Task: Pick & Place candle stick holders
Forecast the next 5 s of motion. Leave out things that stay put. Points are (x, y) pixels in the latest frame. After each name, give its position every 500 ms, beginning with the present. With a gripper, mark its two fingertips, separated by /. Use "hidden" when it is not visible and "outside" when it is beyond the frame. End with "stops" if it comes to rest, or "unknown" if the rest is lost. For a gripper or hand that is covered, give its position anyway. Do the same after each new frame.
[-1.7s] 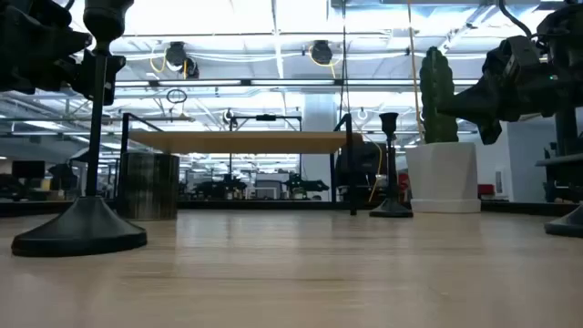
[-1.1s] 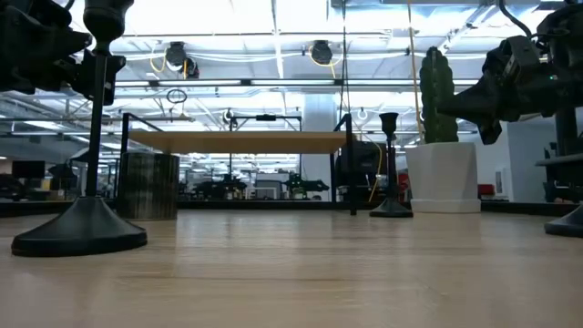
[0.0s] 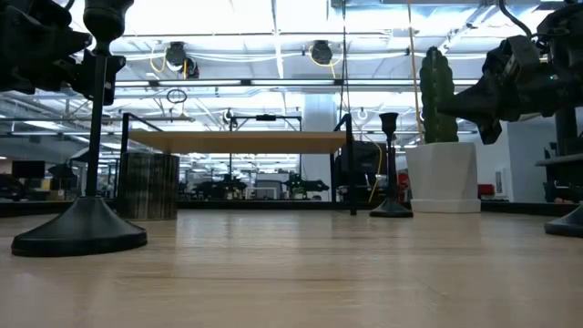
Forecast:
robot's left gripper: (122, 61)/(86, 41) (122, 61)/(86, 41) (149, 80)/(140, 75) (149, 75)/(144, 68) (149, 69)/(142, 55) (143, 48)/(127, 14) (136, 64)/(133, 29) (181, 4)/outside (131, 83)/(156, 58) (99, 115)/(130, 104) (105, 117)/(137, 107)
robot's right gripper: (438, 114)/(438, 115) (434, 96)/(434, 96) (434, 91)/(434, 91) stops

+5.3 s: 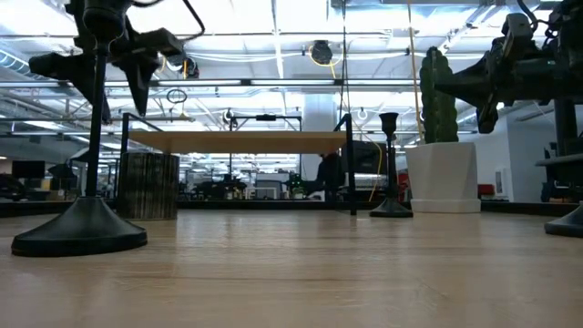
striped grey cylindrical holder: (148, 187) (148, 187) (148, 187) (150, 186) (156, 182) (159, 172) (168, 123) (204, 71) (238, 40) (251, 31) (253, 29)
robot's left gripper: (109, 127)/(141, 121) (99, 150)/(132, 148) (107, 169)/(141, 165) (119, 173)/(133, 172) (131, 174)/(132, 174) (128, 168)/(128, 168) (155, 119)/(155, 119) (186, 73)/(186, 73) (217, 45)/(217, 45) (227, 40)/(227, 40) (232, 39)/(232, 39)
robot's right gripper: (434, 91)/(434, 92) (434, 91)/(434, 92) (434, 92)/(434, 92) (434, 94)/(434, 94) (434, 94)/(434, 94) (434, 89)/(434, 90) (435, 78)/(435, 78) (433, 60)/(432, 61) (403, 15)/(399, 32) outside/(356, 9) outside

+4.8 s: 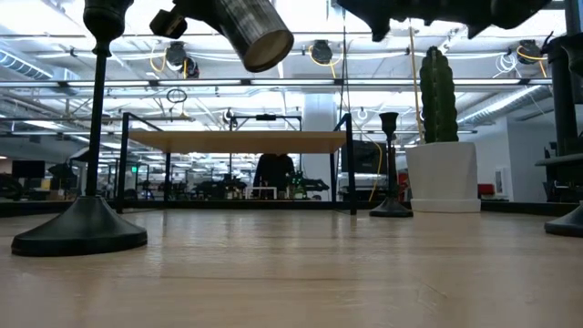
striped grey cylindrical holder: (253, 28) (253, 31) (253, 31) (252, 31) (252, 31) (252, 31) (257, 30) (266, 31) (282, 38) (297, 42) (304, 44)
robot's left gripper: (232, 37)/(232, 37) (232, 40)/(232, 40) (232, 40)/(232, 40) (232, 40)/(232, 40) (232, 40)/(232, 40) (232, 41)/(232, 41) (236, 38)/(236, 38) (241, 37)/(241, 37) (260, 44)/(260, 44) (274, 53)/(274, 53) (279, 53)/(279, 53)
robot's right gripper: outside outside/(315, 2) outside/(315, 3) outside/(316, 5) outside/(315, 9) outside/(313, 14) outside/(315, 23) outside/(316, 21) outside/(317, 28) (307, 12)/(309, 47) (293, 45)/(297, 72)

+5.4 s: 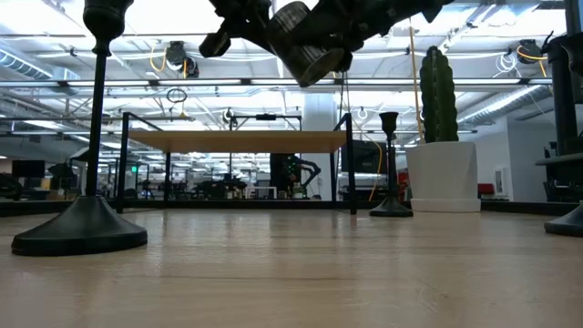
striped grey cylindrical holder: (304, 44) (304, 44) (304, 44) (307, 50) (307, 50) (302, 48) (298, 68) (292, 81) (297, 101) (303, 111) (308, 116)
robot's left gripper: (279, 53)/(279, 53) (278, 54)/(278, 54) (281, 52)/(281, 52) (280, 53)/(285, 47) (260, 49)/(269, 37) (203, 50)/(213, 43) (177, 77)/(188, 73) (155, 73)/(165, 68) (154, 70)/(163, 65) (154, 70)/(163, 65) (160, 69)/(167, 65)
robot's right gripper: (289, 42)/(294, 70) (287, 32)/(292, 63) (287, 37)/(294, 63) (289, 43)/(296, 68) (290, 53)/(301, 74) (280, 22)/(300, 41) (277, 49)/(303, 60) (271, 77)/(301, 81) (282, 98)/(311, 99) (288, 109)/(316, 108) (289, 116)/(318, 115)

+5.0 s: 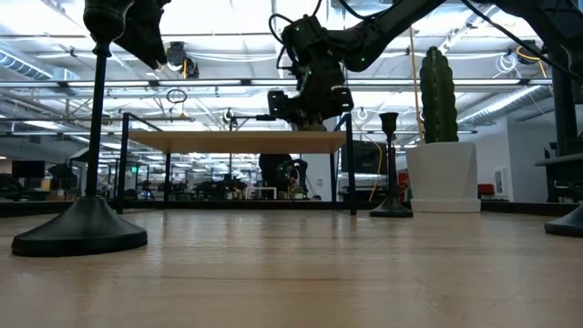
robot's left gripper: (160, 69)/(167, 65) (151, 83)/(155, 73) (150, 82)/(153, 70) stops
robot's right gripper: (289, 116)/(318, 115) (289, 122)/(317, 122) (285, 122)/(314, 119) (284, 124)/(314, 120) (282, 125)/(312, 120) (282, 120)/(312, 113) (282, 120)/(311, 113) (279, 122)/(309, 115) (285, 118)/(314, 109) (285, 116)/(315, 108) (286, 110)/(316, 103)

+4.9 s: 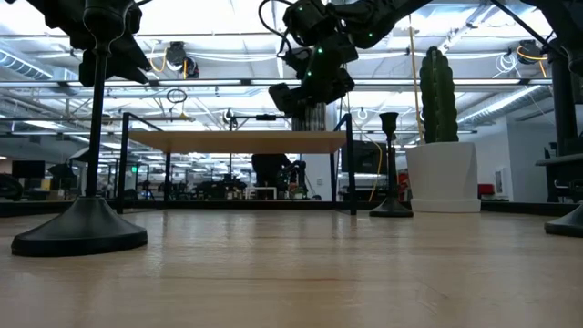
robot's left gripper: (148, 82)/(151, 70) (147, 84)/(149, 72) (147, 84)/(149, 72) (145, 81)/(146, 69) (125, 66)/(126, 47) (10, 1)/outside outside outside outside outside outside
robot's right gripper: (288, 113)/(317, 104) (281, 100)/(311, 93) (295, 59)/(324, 53) (351, 48)/(378, 56) (389, 56)/(410, 77) (404, 55)/(415, 86) stops

